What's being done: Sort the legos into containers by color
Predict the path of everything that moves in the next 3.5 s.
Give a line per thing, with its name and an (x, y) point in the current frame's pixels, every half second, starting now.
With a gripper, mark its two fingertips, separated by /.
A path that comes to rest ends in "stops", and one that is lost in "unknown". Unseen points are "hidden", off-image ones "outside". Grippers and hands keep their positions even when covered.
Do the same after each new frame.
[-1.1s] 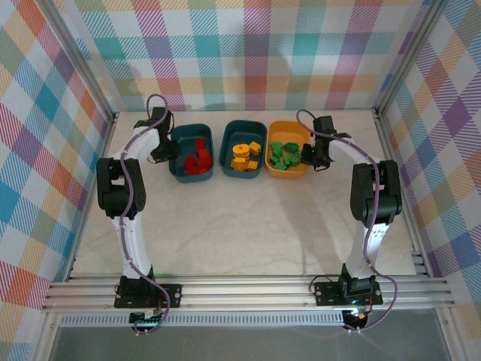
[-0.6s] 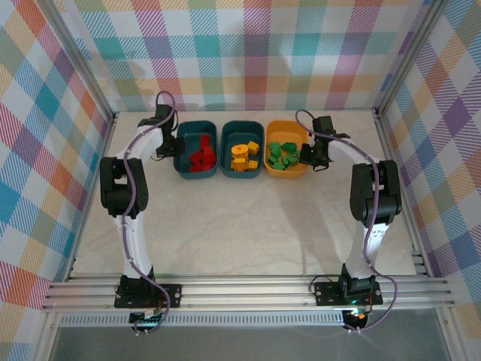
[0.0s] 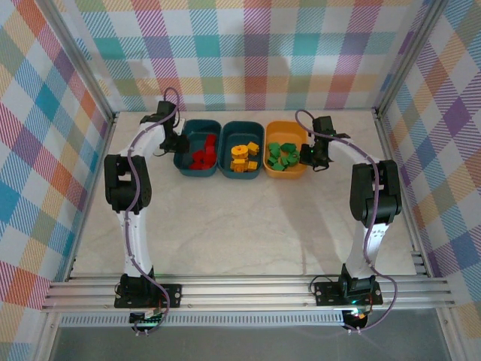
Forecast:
robot's left gripper: (178, 150)/(186, 150) (169, 150)/(192, 151) (159, 135)/(186, 130) (163, 181)/(190, 186) (156, 186)/(181, 187) (152, 177)/(177, 175) stops
robot's right gripper: (303, 161)/(305, 161) (296, 152)/(313, 155) (290, 145)/(313, 146) (297, 177)/(321, 170) (308, 183)/(332, 178) (317, 172)/(341, 171) stops

